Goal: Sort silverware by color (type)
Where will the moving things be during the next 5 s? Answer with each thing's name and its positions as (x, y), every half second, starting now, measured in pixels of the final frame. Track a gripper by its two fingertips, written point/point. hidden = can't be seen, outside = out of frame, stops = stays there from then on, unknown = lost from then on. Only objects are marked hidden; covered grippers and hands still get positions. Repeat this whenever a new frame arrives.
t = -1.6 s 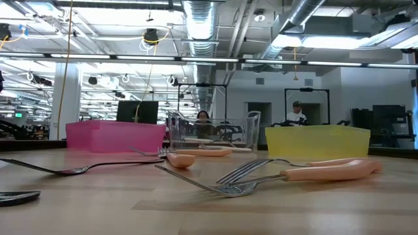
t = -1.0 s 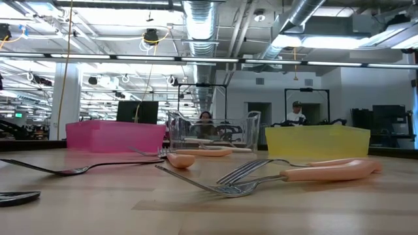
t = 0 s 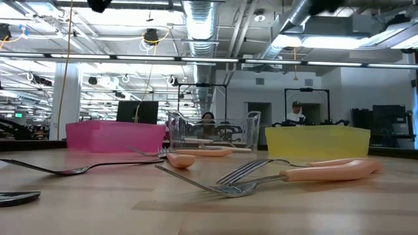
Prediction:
peach-handled fork: (307, 166) (307, 166) (307, 166) (305, 166) (308, 150) (291, 110) (282, 82) (306, 90) (321, 95) (324, 107) (326, 125)
robot's right gripper: outside/(310, 16) (370, 99)/(332, 111) (398, 176)/(345, 168) (380, 193)/(349, 185) (357, 183)/(345, 180) (293, 102)/(292, 104) (285, 84)/(291, 87) (324, 92)/(332, 93) (317, 96)/(325, 96) (317, 106)/(324, 106) (322, 123)/(330, 123)

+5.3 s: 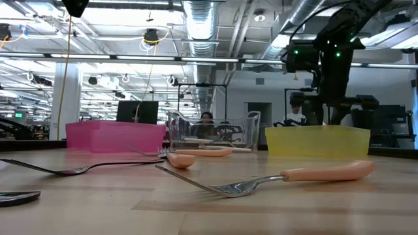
peach-handled fork: (325, 138) (321, 143) (317, 149) (315, 152) stops
robot's left gripper: outside outside outside outside outside outside outside outside (110, 3)/outside stops
robot's right gripper: (321, 131)/(329, 132) (319, 137)/(329, 138) (306, 127)/(322, 129) (263, 68)/(270, 76) outside/(275, 10) (408, 44)/(356, 64) outside/(378, 68) outside/(411, 81) outside outside outside

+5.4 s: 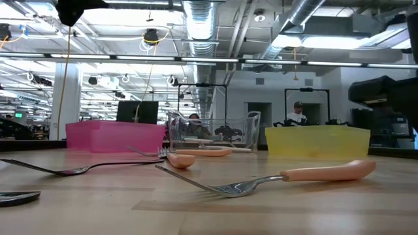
peach-handled fork: hidden hidden (413, 175) (415, 157) (412, 106) (388, 83) (332, 79) (323, 81) (319, 80) (315, 77) (318, 87)
robot's right gripper: outside outside outside outside outside outside/(407, 93) (307, 80)/(306, 84) (289, 91)/(294, 93) (286, 80)/(290, 81) (300, 76)/(304, 76) (316, 90)/(321, 91)

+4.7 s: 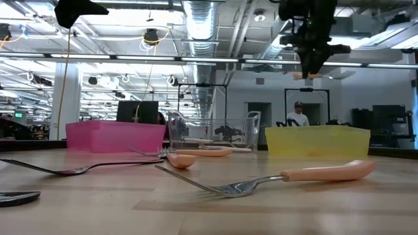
peach-handled fork: (313, 76) (320, 96) (313, 106) (310, 114) (313, 124) (315, 136) (316, 151) stops
robot's right gripper: (307, 79)/(311, 79) (314, 97)/(319, 98) (308, 103)/(313, 104) (304, 111)/(308, 112) (308, 119)/(313, 120) (310, 128)/(317, 130) (314, 132)/(322, 134) (304, 126)/(320, 130) (289, 101)/(302, 105) (257, 65)/(261, 76) (265, 58)/(253, 71)

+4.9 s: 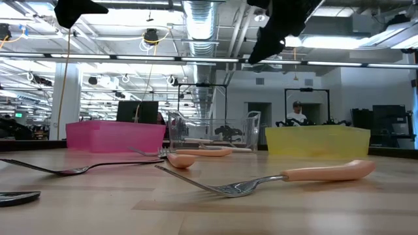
peach-handled fork: (276, 178) (276, 178) (276, 178) (275, 178) (278, 174) (285, 169) (289, 157) (296, 130) (303, 103) (312, 85) (320, 90)
robot's right gripper: (255, 51)/(250, 64) (331, 87)/(289, 99) (348, 154)/(301, 152) (355, 185)/(312, 175) (342, 183)/(329, 179) (346, 183)/(337, 180) (344, 179)/(336, 177) (356, 139)/(347, 141) (319, 94)/(320, 98) (308, 82)/(312, 84) (316, 89)/(322, 89)

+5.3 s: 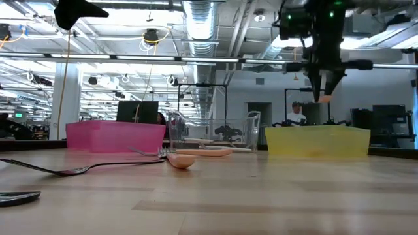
peach-handled fork: (323, 100) (319, 121) (319, 133) (318, 137) (318, 138) (316, 147) (314, 149) (309, 152) stops
robot's left gripper: (109, 15)/outside (109, 15)/outside (109, 15)/outside (109, 16)/outside (109, 16)/outside (109, 16)/outside (109, 16)/outside (109, 16)/outside (108, 15)/outside (109, 13)/outside (113, 6)/outside
robot's right gripper: (319, 101)/(326, 101) (310, 121)/(316, 122) (311, 133)/(317, 134) (311, 134)/(317, 135) (310, 133)/(318, 134) (310, 146)/(318, 146) (305, 137)/(319, 139) (301, 98)/(315, 103) (289, 48)/(298, 60) outside/(265, 2) outside

